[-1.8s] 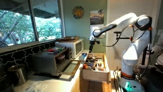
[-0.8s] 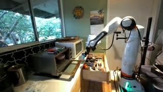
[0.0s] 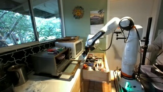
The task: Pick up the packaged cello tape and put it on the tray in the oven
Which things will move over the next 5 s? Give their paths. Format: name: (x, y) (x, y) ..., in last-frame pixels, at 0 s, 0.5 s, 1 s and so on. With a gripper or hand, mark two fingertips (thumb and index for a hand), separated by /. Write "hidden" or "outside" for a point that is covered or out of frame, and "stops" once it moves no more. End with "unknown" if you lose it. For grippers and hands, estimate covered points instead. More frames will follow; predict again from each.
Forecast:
packaged cello tape: (81, 58) (81, 58) (81, 58) (81, 58) (81, 57) (81, 57) (81, 57) (83, 56) (85, 56) (81, 56) (76, 56)
human hand: (143, 49)/(141, 50) (141, 49)/(140, 51) (144, 47)/(142, 49) (143, 49)/(142, 51) (146, 46)/(145, 47) (150, 41)/(149, 43) (154, 36)/(152, 38) outside outside (156, 43)/(154, 45) (153, 45)/(151, 47)
gripper: (86, 55)/(84, 57) (84, 55)/(82, 57) (84, 56)/(82, 58) (83, 58)/(82, 59) (83, 58)/(81, 59) (82, 58)/(82, 59) (82, 56)/(81, 57) (85, 53)/(85, 54) (86, 55)/(87, 56) (81, 55)/(82, 57) (77, 54)/(78, 55)

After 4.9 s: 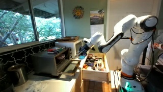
packaged cello tape: (77, 56) (74, 55) (72, 55) (71, 54) (70, 54) (70, 54) (70, 56) (68, 57) (66, 57) (65, 58) (63, 58)
human hand: (154, 44)/(152, 46) (150, 48)/(148, 50) (149, 50)/(148, 52) (149, 51)/(148, 53) (149, 48)/(148, 49) outside outside outside outside outside outside
gripper: (78, 54)/(79, 56) (76, 53)/(77, 55) (74, 50)/(74, 52) (73, 52)/(73, 54) (72, 52)/(73, 54) (72, 52)/(73, 54) (72, 55)/(73, 57) (70, 55)/(71, 57) (68, 56)/(69, 58) (65, 56)/(66, 58) (64, 57)/(65, 59)

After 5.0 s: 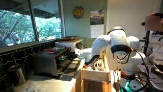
packaged cello tape: (63, 58) (61, 59) (60, 59) (59, 58) (58, 58) (59, 58) (60, 58) (60, 58) (61, 58) (61, 59) (61, 60)
gripper: (64, 57)/(65, 59) (62, 58)/(63, 59) (61, 57)/(62, 59) (61, 57)/(62, 58) (60, 57)/(61, 59) (60, 57)/(62, 61) (61, 55)/(64, 60) (62, 55)/(64, 58) (63, 55)/(63, 55) (64, 57)/(64, 57) (65, 61)/(65, 61)

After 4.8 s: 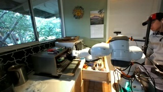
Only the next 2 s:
gripper: (65, 59)/(65, 59) (64, 60)/(64, 60) (62, 59)/(62, 59) (61, 58)/(62, 59) (62, 56)/(64, 60)

